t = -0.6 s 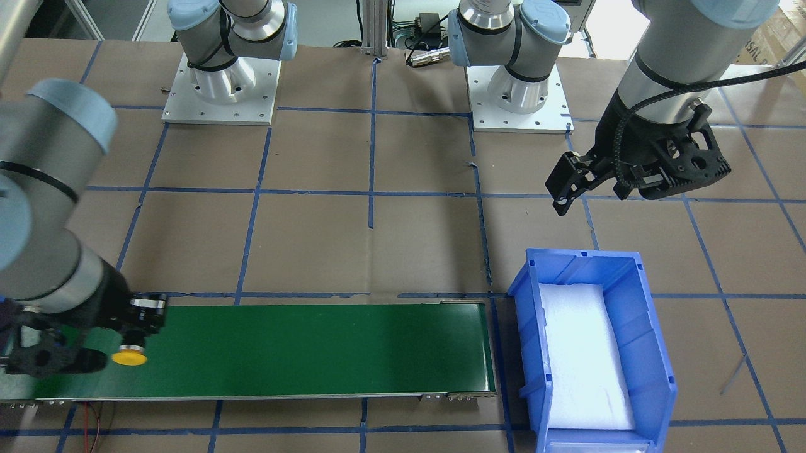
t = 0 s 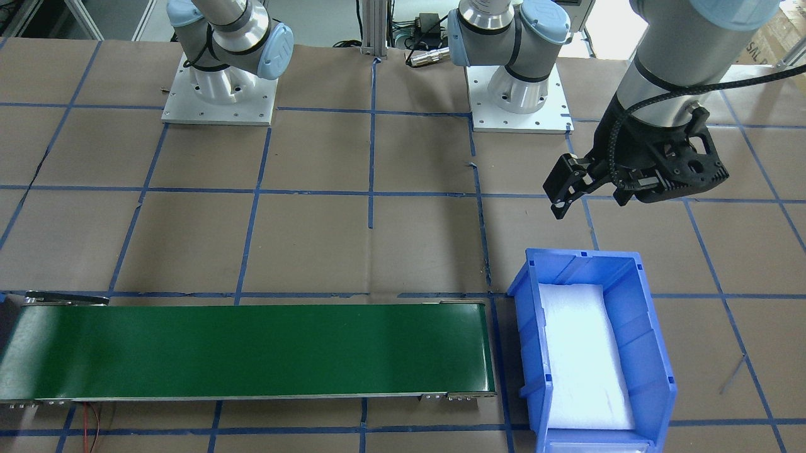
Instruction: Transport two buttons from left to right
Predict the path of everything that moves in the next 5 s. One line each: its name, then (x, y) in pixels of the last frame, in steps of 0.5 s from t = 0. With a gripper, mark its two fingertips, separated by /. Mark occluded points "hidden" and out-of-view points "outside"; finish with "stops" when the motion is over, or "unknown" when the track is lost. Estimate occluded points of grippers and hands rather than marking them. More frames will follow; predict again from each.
robot's left gripper: (614, 203)/(558, 215) (615, 204)/(557, 215) (613, 203)/(556, 214) (599, 202)/(541, 212) stops

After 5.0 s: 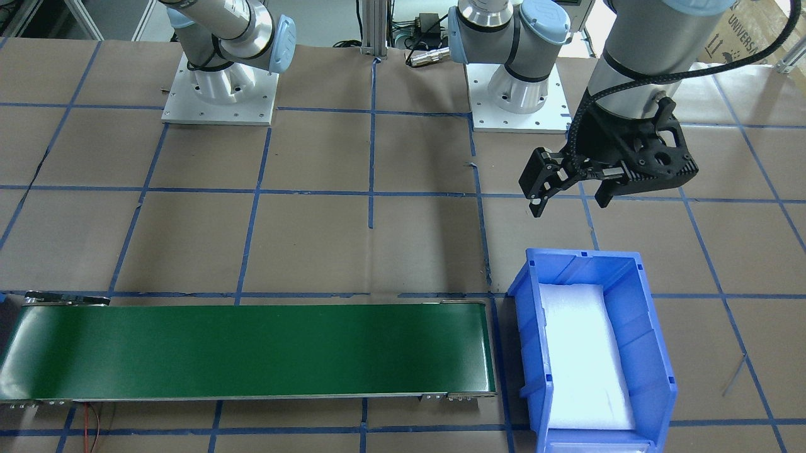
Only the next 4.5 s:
robot's right gripper: outside (121, 277)/(42, 290) (179, 180)/(106, 191) (198, 118)/(129, 126) (205, 125)/(139, 132) (209, 132)/(141, 139) (202, 150)/(132, 158) (196, 155)/(126, 163) stops

